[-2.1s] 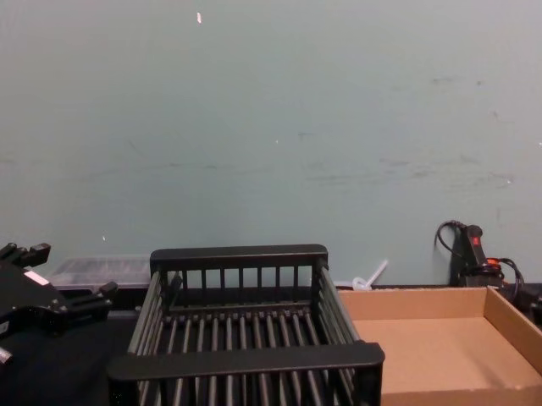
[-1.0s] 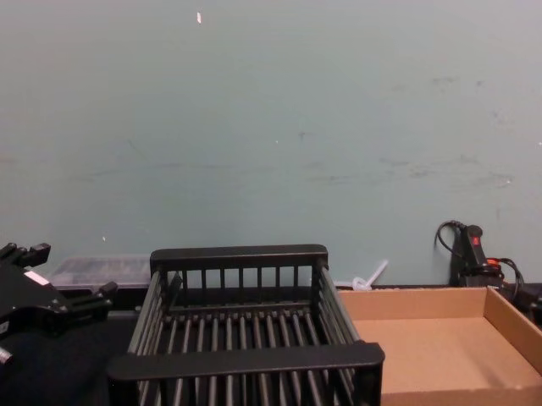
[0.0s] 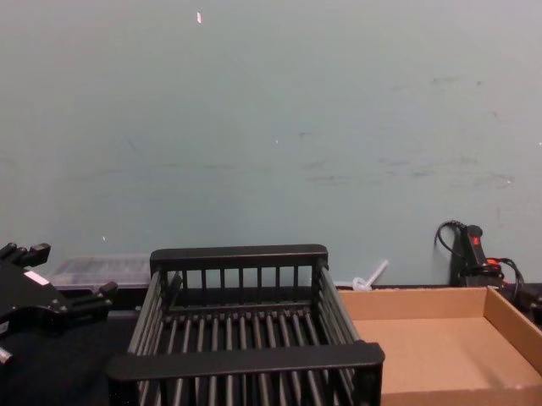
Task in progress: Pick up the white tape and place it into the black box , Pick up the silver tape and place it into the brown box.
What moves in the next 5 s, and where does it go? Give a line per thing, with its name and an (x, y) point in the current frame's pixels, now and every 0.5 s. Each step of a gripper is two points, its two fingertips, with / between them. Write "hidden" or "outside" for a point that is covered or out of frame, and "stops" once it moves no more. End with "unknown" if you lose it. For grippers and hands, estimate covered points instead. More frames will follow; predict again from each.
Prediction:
robot's right gripper: (525, 286)/outside (525, 285)/outside (521, 284)/outside (499, 312)/outside (506, 381)/outside outside outside outside outside outside outside

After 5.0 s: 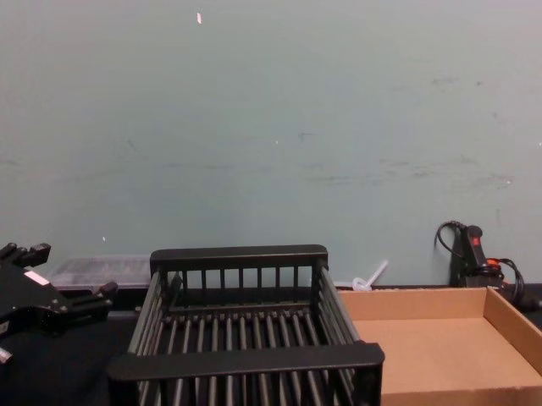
silver tape roll: hidden hidden hidden (491, 335) (469, 293) (446, 298) (437, 328) (437, 352) stops
robot's right gripper: outside outside (519, 391)/(527, 385) (504, 296)/(512, 293) (481, 258)/(489, 255) (453, 273)/(461, 270) (449, 292)/(456, 289) (441, 293)/(461, 286) (428, 296)/(472, 282) (424, 297)/(477, 280) (426, 295)/(479, 278)

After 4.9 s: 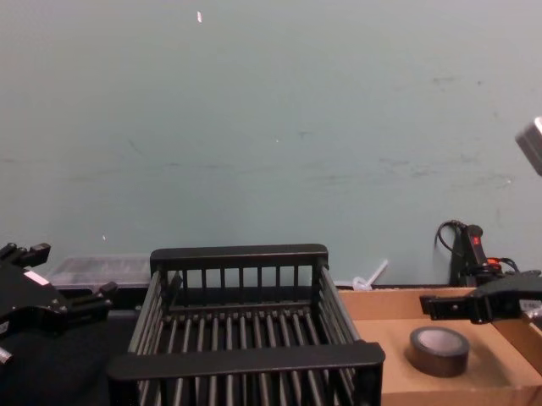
robot's right gripper: (425, 297)/(477, 280) (435, 297)/(487, 277) (455, 327)/(504, 295) (428, 404)/(472, 357) outside/(402, 392) outside/(354, 396) outside outside outside stops

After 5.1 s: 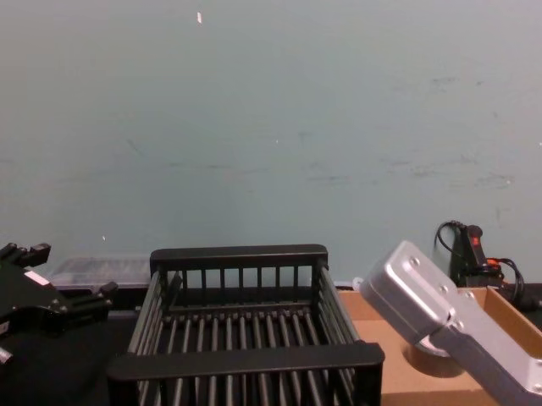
white tape roll: hidden hidden hidden hidden hidden (294, 381) (308, 288) (297, 260) (279, 271) (267, 283) (264, 296)
robot's right gripper: outside outside outside outside outside (317, 334)/(322, 328) (327, 238)/(331, 234) (322, 222)/(327, 219) (298, 235)/(302, 232) (287, 256)/(291, 253) (286, 270)/(290, 266)

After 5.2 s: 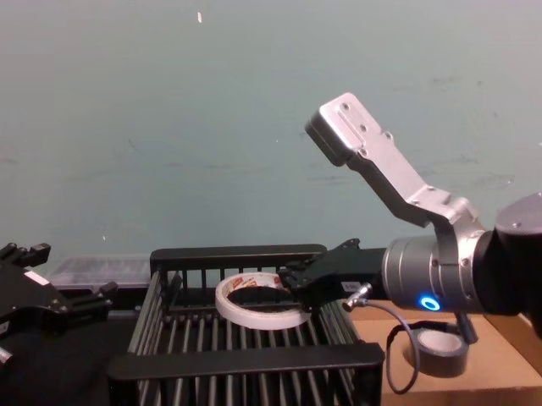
white tape roll: (263, 301) (275, 322) (287, 343) (290, 347) stops
robot's right gripper: (285, 269)/(290, 266) (275, 274)/(295, 260) (262, 283)/(306, 252) (260, 285)/(309, 251) (279, 257)/(330, 226) (365, 223)/(421, 198) (444, 249)/(504, 219) (459, 283)/(518, 248) stops

